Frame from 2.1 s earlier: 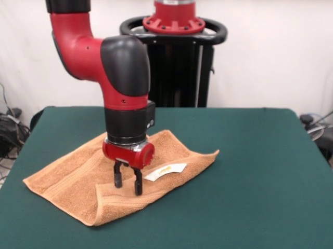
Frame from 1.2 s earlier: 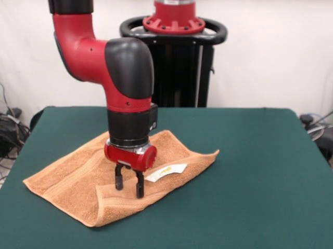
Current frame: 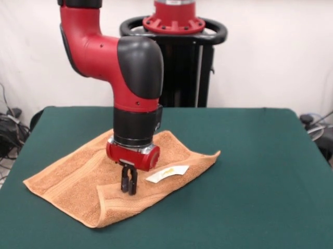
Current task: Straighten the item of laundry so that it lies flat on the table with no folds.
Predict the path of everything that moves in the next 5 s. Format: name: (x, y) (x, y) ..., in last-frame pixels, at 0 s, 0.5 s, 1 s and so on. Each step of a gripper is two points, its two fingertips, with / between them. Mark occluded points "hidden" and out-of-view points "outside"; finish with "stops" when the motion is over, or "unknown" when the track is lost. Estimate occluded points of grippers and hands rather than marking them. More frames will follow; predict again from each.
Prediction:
orange towel: (118, 176) (119, 178) (119, 180) (120, 189) (124, 199) (129, 205) (132, 202) (133, 198) stops
gripper: (131, 191)/(131, 191) (137, 204)/(137, 204) (138, 208)/(138, 208) (139, 216)/(139, 216) (151, 247)/(151, 247) (160, 246)/(160, 246) (198, 197)/(198, 197) (159, 183)/(159, 183) (128, 177)/(128, 177) (133, 172)/(133, 172) (130, 170)/(130, 170)

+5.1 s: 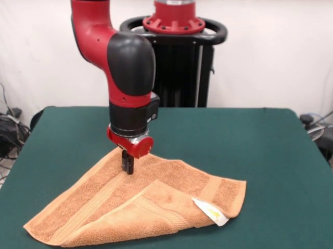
orange towel: (133, 198) (133, 198) (133, 198) (133, 198) (133, 198) (134, 197) (141, 188) (147, 176) (149, 170) stops
gripper: (130, 171)/(130, 171) (129, 171)/(129, 171) (130, 171)/(130, 171) (130, 171)/(130, 171) (130, 171)/(130, 171) (131, 170)/(131, 170) (140, 161)/(140, 161) (156, 138)/(156, 138) (171, 116)/(171, 116) (172, 110)/(172, 110) (151, 119)/(151, 119)

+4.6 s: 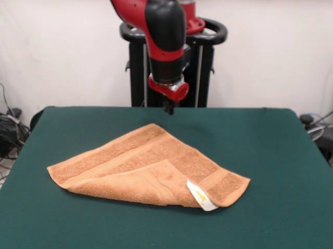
gripper: (170, 111)/(170, 111) (147, 121)/(147, 121) (128, 136)/(128, 136) (130, 163)/(119, 156) (134, 174)/(123, 167) (137, 177)/(126, 171) (137, 179)/(126, 173) (137, 182)/(126, 176) (145, 184)/(133, 178) (169, 176)/(156, 169) (161, 173)/(148, 166)

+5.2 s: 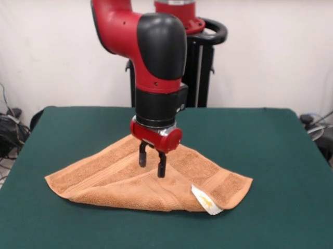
orange towel: (149, 175) (149, 175) (149, 175) (149, 174) (149, 174) (149, 173) (149, 173) (148, 174) (147, 176) (146, 182) (143, 199)
gripper: (160, 174)/(146, 167) (157, 176)/(144, 169) (156, 176)/(143, 168) (160, 177)/(148, 170) (160, 179)/(148, 172) (156, 178)/(154, 176) (155, 177)/(155, 177) (153, 178)/(153, 178) (153, 181)/(153, 181) (153, 184)/(153, 184) (149, 203)/(149, 203)

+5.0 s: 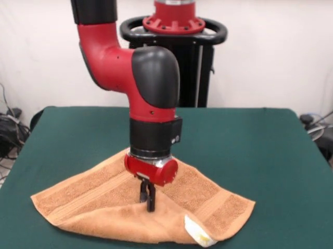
orange towel: (143, 200) (142, 207) (141, 207) (142, 211) (140, 223) (137, 234) (136, 239) stops
gripper: (150, 211)/(150, 211) (147, 231)/(147, 231) (145, 230)/(145, 230) outside outside outside outside outside outside outside (134, 244)/(120, 234)

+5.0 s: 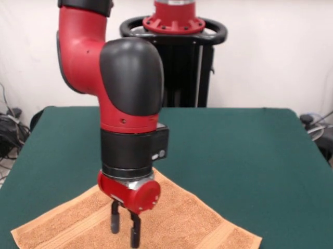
orange towel: (137, 240) (137, 240) (137, 240) (138, 238) (139, 235) (140, 232) (142, 226) (147, 213) (151, 204) (153, 193) (153, 182)
gripper: outside/(142, 247) (125, 244)/(111, 234) (133, 248)/(119, 238) (139, 245)/(125, 235) (140, 239)/(127, 230) (142, 233)/(129, 224) (143, 231)/(130, 222) (147, 220)/(134, 211) (154, 207)/(142, 198) (157, 195)/(146, 187) (157, 182)/(147, 174)

